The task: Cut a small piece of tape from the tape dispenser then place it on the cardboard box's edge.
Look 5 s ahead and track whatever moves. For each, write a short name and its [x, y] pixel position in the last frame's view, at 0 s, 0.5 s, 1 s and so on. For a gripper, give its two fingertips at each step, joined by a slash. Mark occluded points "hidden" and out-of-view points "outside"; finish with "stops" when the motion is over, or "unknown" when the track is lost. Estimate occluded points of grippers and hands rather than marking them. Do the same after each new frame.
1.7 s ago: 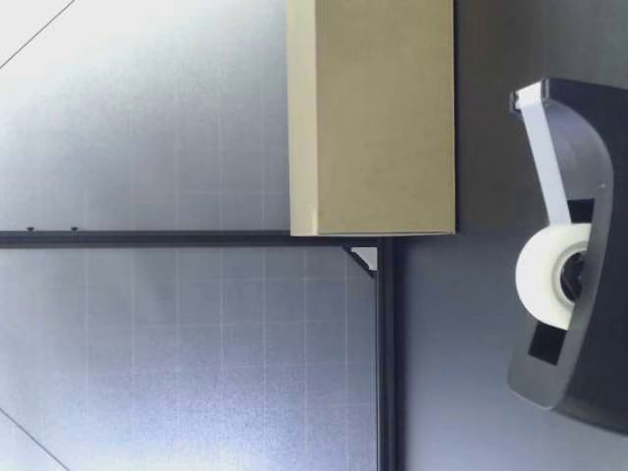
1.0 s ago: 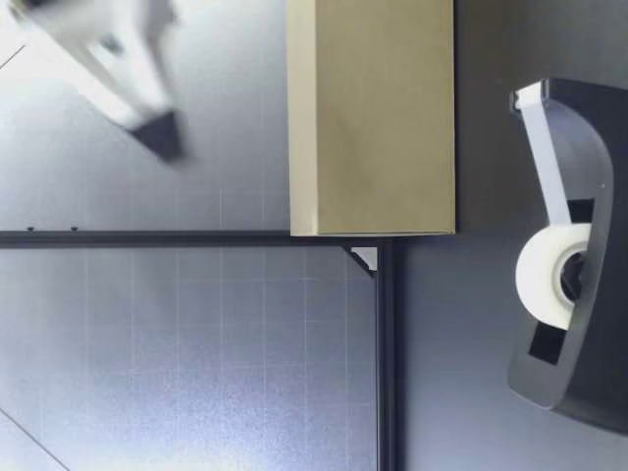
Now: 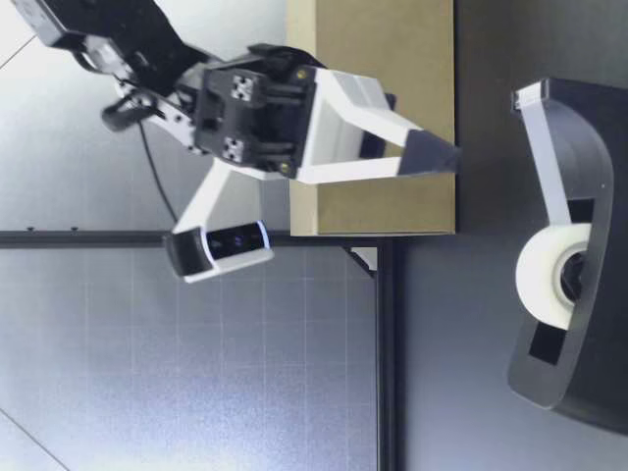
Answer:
piece of translucent tape: [543, 155] [543, 155] [540, 152] [536, 148] [532, 143] [521, 98] [510, 43] [485, 47] [457, 65] [398, 113] [320, 182]
left gripper: [460, 159]/[417, 153] [506, 168]/[501, 166] [527, 165]/[534, 166] [531, 154]/[533, 155] [534, 143]/[531, 145] [527, 104]/[523, 106] [518, 58]/[514, 60] [490, 62]/[485, 64] [457, 79]/[452, 80] [398, 127]/[393, 128] [321, 196]/[317, 196]

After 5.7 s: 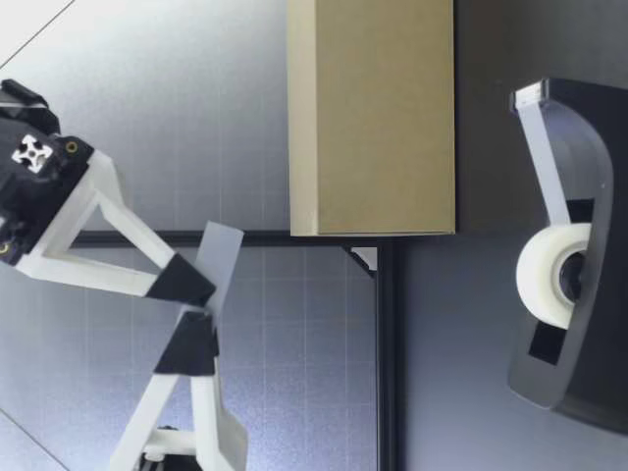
piece of translucent tape: [210, 278] [212, 276] [214, 274] [231, 268] [263, 227] [288, 226] [309, 226] stops
left gripper: [214, 293]/[210, 292] [216, 292]/[212, 291] [225, 289]/[219, 287] [253, 248]/[243, 246] [214, 192]/[211, 190] [247, 203]/[244, 200] [280, 215]/[277, 213] [303, 225]/[300, 224] [311, 233]/[308, 231] [298, 231]/[295, 228] [231, 211]/[231, 208]
right gripper: [197, 312]/[209, 326] [199, 309]/[207, 316] [201, 306]/[205, 308] [219, 292]/[224, 293] [253, 241]/[260, 242] [281, 240]/[288, 241] [305, 238]/[311, 240] [308, 238]/[314, 240] [309, 238]/[318, 243] [295, 243]/[319, 258] [238, 268]/[257, 278]

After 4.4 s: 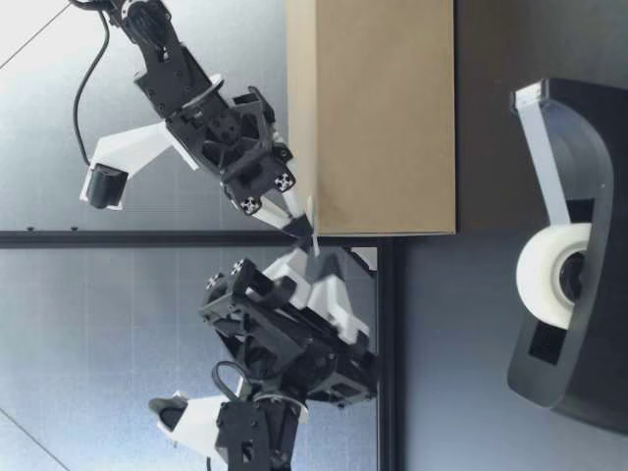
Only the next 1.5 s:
left gripper: [311, 235]/[308, 233] [244, 215]/[244, 212] [177, 195]/[179, 191] [124, 179]/[128, 175]
right gripper: [306, 237]/[332, 254] [249, 263]/[270, 274] [192, 289]/[208, 293] [146, 309]/[158, 309]

